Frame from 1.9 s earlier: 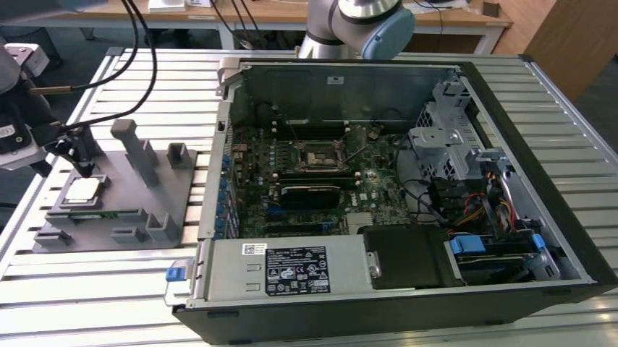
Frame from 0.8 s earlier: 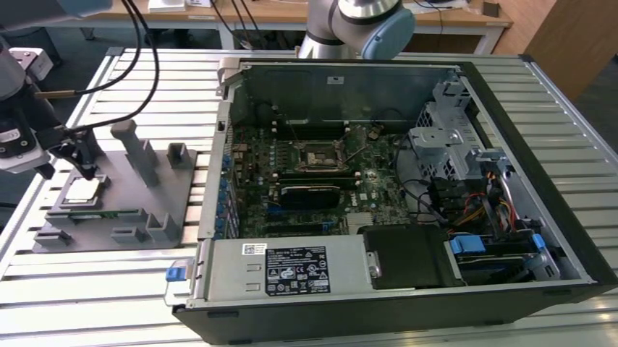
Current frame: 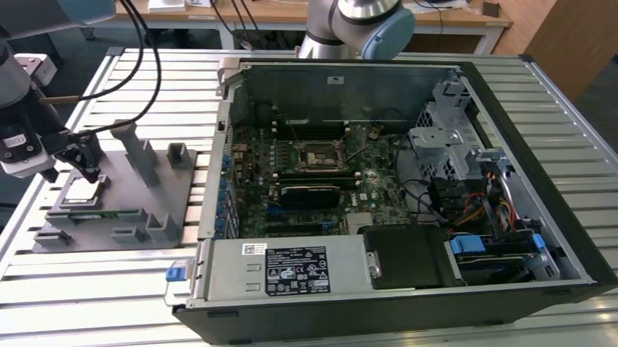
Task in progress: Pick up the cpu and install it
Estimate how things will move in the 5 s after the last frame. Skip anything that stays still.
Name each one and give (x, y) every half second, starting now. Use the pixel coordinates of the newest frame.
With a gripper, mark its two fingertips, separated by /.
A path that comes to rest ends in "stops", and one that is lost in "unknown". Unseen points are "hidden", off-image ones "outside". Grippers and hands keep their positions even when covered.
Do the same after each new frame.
gripper: (96, 183)/(61, 183) (99, 186)/(64, 187) (100, 188)/(65, 188) (100, 188)/(66, 188) (100, 188)/(66, 189) (100, 189)/(66, 189) (101, 190)/(67, 191) (101, 192)/(67, 192) stops

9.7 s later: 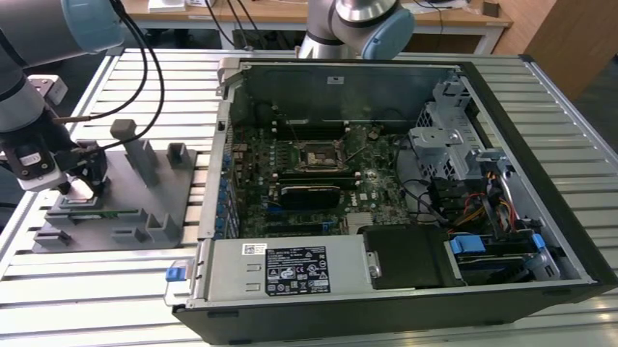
square silver CPU: (82, 190) (81, 189) (79, 187) (77, 186) (76, 185) (75, 183) (73, 182) (72, 181) (71, 180) stops
gripper: (102, 194)/(71, 195) (100, 194)/(73, 195) (98, 192)/(71, 193) (97, 191)/(70, 191) (96, 190)/(69, 190) (96, 189)/(68, 189) (95, 188)/(67, 188) (93, 186)/(65, 186) (92, 185)/(64, 185) stops

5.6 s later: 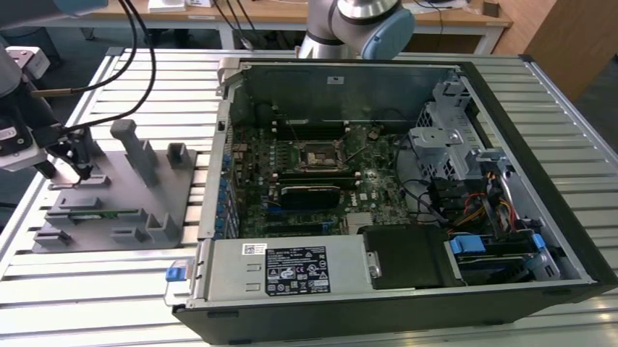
square silver CPU: (66, 174) (64, 173) (62, 172) (60, 170) (59, 169) (58, 167) (57, 166) (56, 165) (53, 163) (48, 157) (43, 152)
gripper: (88, 179)/(59, 180) (87, 178)/(58, 178) (85, 176)/(56, 176) (84, 175)/(55, 175) (83, 174)/(54, 174) (83, 173)/(53, 173) (82, 172)/(52, 172) (81, 171)/(51, 171) (79, 169)/(49, 169) (77, 165)/(46, 165) (72, 160)/(41, 160)

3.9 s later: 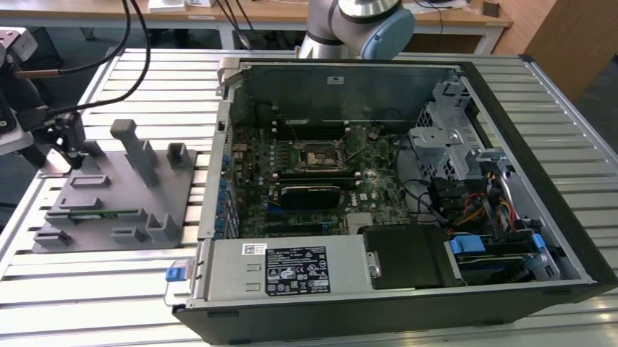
square silver CPU: (54, 164) (49, 158) (44, 153) (39, 147) (34, 142) (29, 136) (24, 131) (19, 125) (14, 120) (8, 113) (3, 105)
gripper: (80, 169)/(50, 169) (77, 166)/(47, 166) (74, 161)/(42, 161) (68, 154)/(36, 154) (62, 147)/(29, 147) (56, 139)/(22, 139) (52, 134)/(18, 134) (50, 131)/(15, 131) (46, 127)/(11, 127) (42, 121)/(5, 120) (37, 115)/outside

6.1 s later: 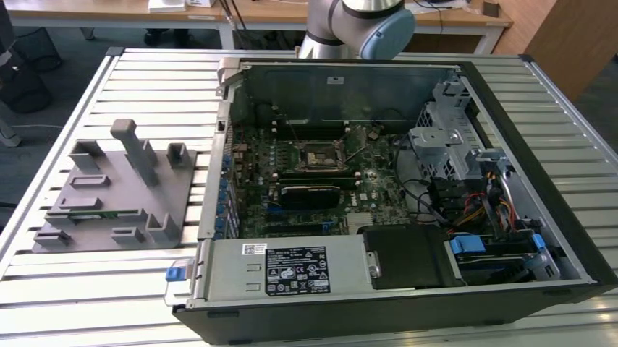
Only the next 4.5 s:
square silver CPU: hidden hidden hidden hidden hidden hidden (1, 70) (4, 69) (10, 69) (14, 69)
gripper: (19, 91)/outside (11, 82)/outside (11, 81)/outside (11, 81)/outside (17, 81)/outside (25, 81)/outside (32, 81)/outside (39, 81)/outside (46, 81)/(6, 80) (53, 81)/(13, 80)

